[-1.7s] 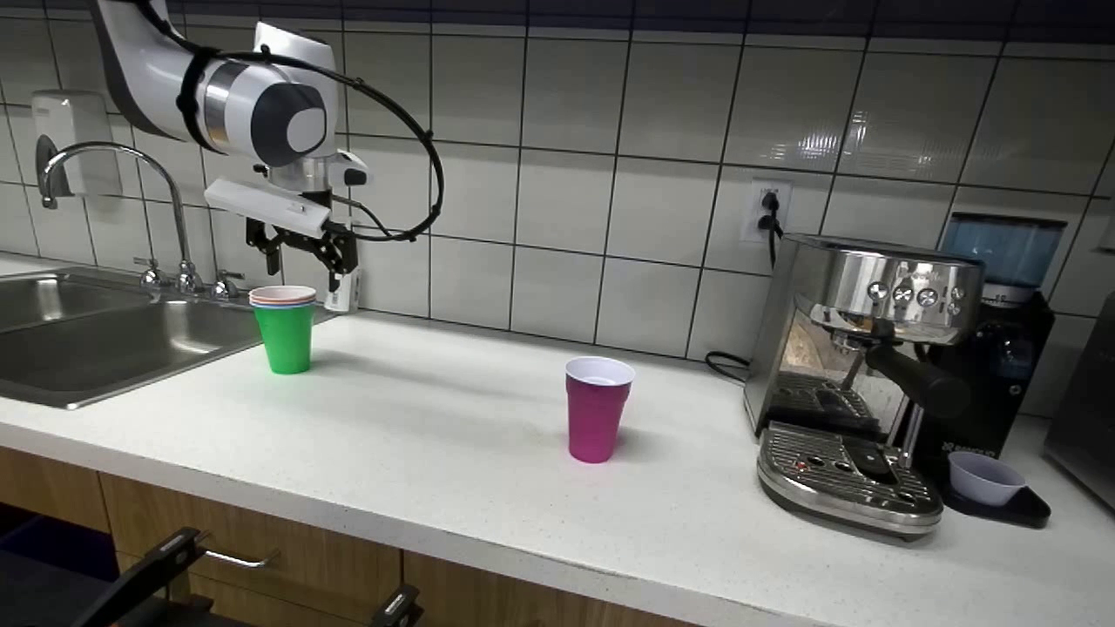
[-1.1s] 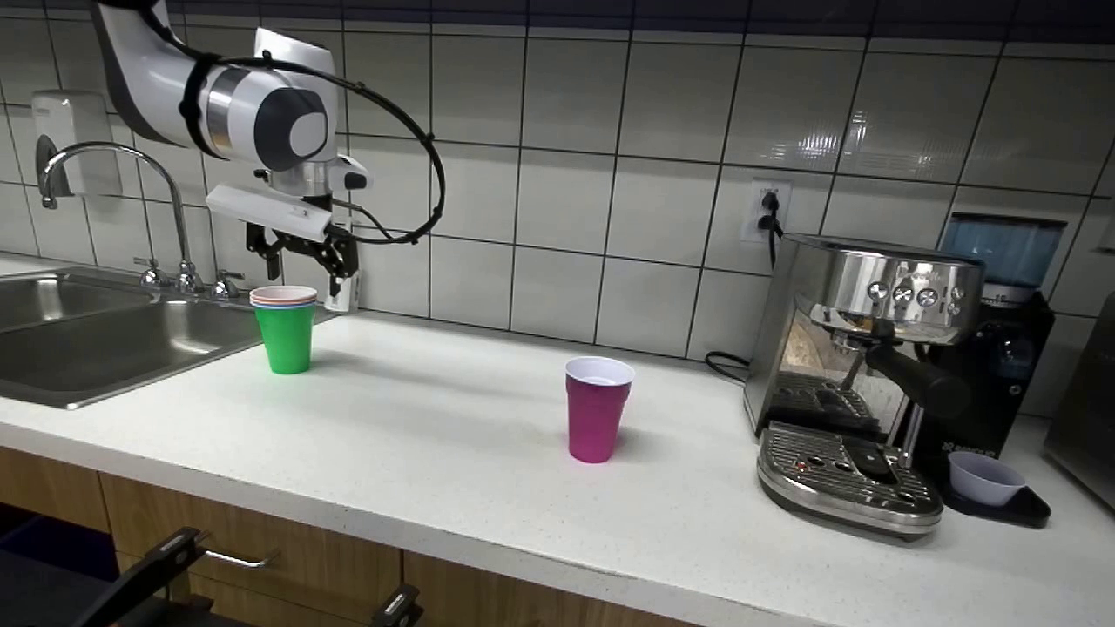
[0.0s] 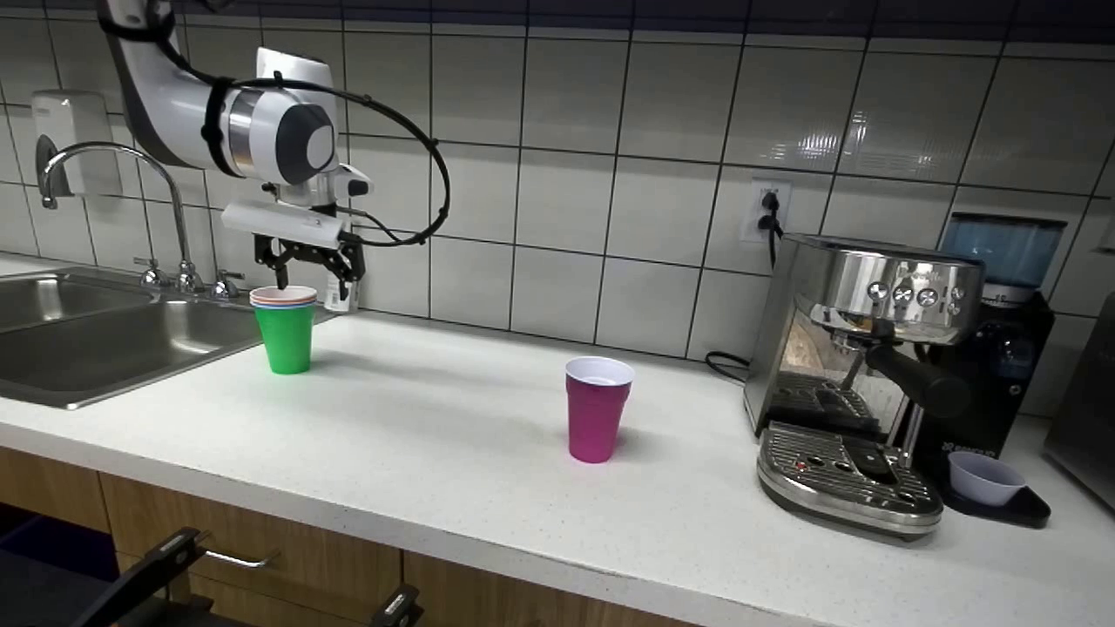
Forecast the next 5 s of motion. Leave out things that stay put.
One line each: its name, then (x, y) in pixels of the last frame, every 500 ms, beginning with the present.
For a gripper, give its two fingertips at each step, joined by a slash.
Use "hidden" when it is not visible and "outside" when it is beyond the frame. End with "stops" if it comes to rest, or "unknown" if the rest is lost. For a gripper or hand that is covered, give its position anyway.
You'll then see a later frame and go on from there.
stack of plastic cups with green outer cup: (286, 329) (286, 329) (286, 329) (286, 329) (288, 328) (290, 325) (294, 324) (299, 324) (320, 316) (347, 306) (374, 297)
gripper: (342, 297)/(285, 289) (346, 307)/(291, 300) (341, 312)/(294, 306) (325, 314)/(310, 313) (319, 312)/(315, 312) (320, 306)/(316, 305) (322, 306)/(318, 305) (328, 307)/(324, 307) (345, 307)/(342, 306) (374, 295)/(370, 294) (404, 282)/(400, 281)

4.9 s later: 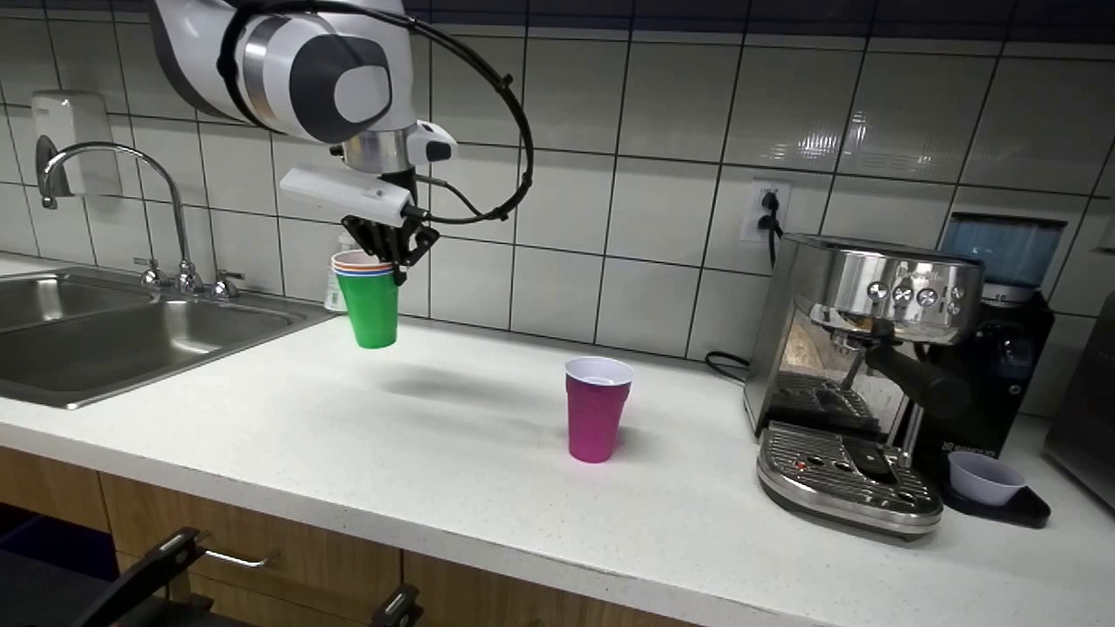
stack of plastic cups with green outer cup: (369, 298) (405, 290) (440, 282) (475, 276) (506, 280) (534, 279) (563, 282) (589, 290) (598, 298) (599, 307) (601, 315)
gripper: (399, 283)/(395, 282) (437, 276)/(433, 275) (475, 258)/(471, 257) (511, 258)/(507, 258) (544, 264)/(540, 263) (570, 263)/(565, 262) (601, 263)/(596, 262) (629, 271)/(624, 270) (641, 280)/(636, 279) (639, 289)/(634, 288) (640, 298)/(635, 297)

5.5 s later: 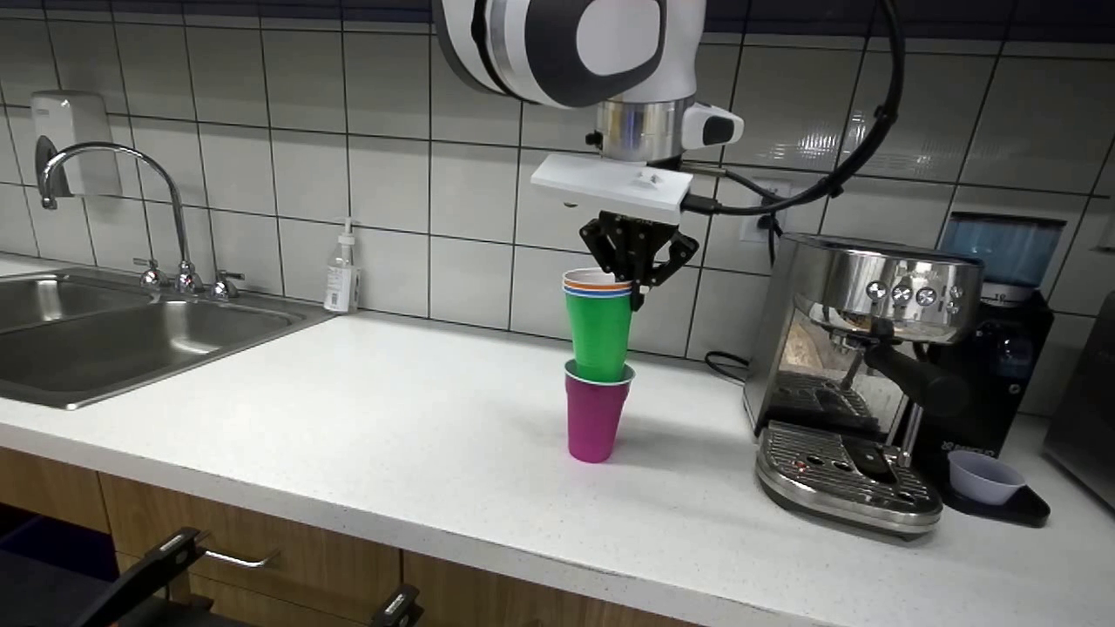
stack of plastic cups with green outer cup: (598, 326) (596, 339) (598, 355) (597, 365) (596, 373) (596, 382) (597, 395) stops
gripper: (637, 309)/(632, 308) (635, 324)/(630, 323) (635, 342)/(630, 341) (633, 354)/(629, 352) (632, 364)/(628, 362) (631, 374)/(627, 372) (641, 380)/(617, 369) (659, 379)/(602, 354) (654, 356)/(593, 333) (624, 340)/(558, 320) (579, 336)/(509, 318)

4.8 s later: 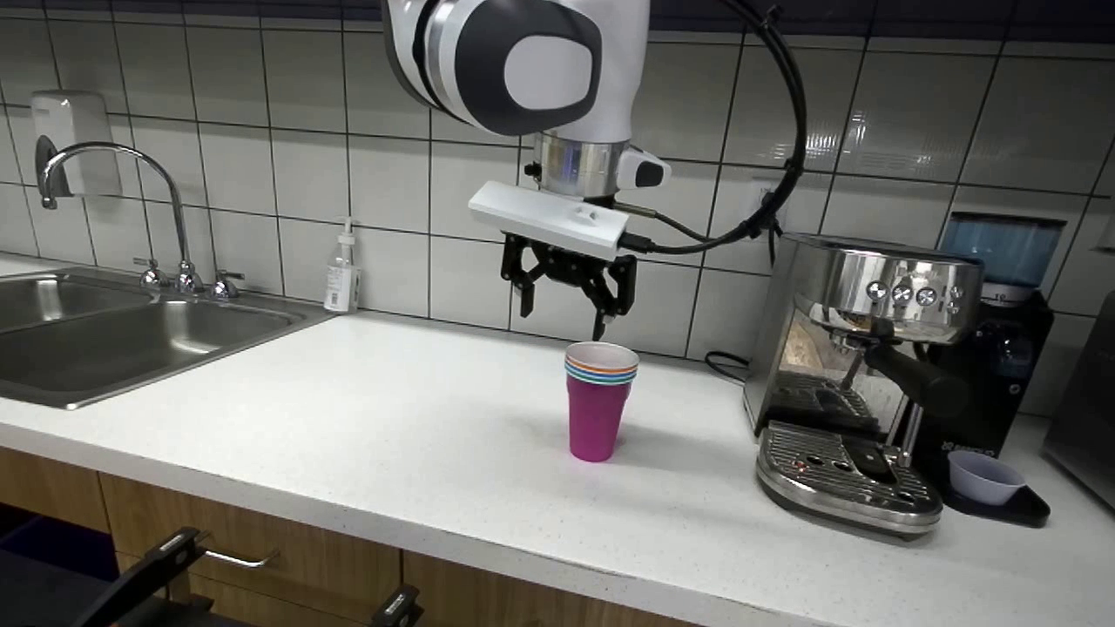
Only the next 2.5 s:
gripper: (596, 337)/(528, 318) (553, 335)/(483, 319) (525, 331)/(459, 312) (508, 337)/(446, 313) (493, 341)/(432, 314) (493, 341)/(432, 314)

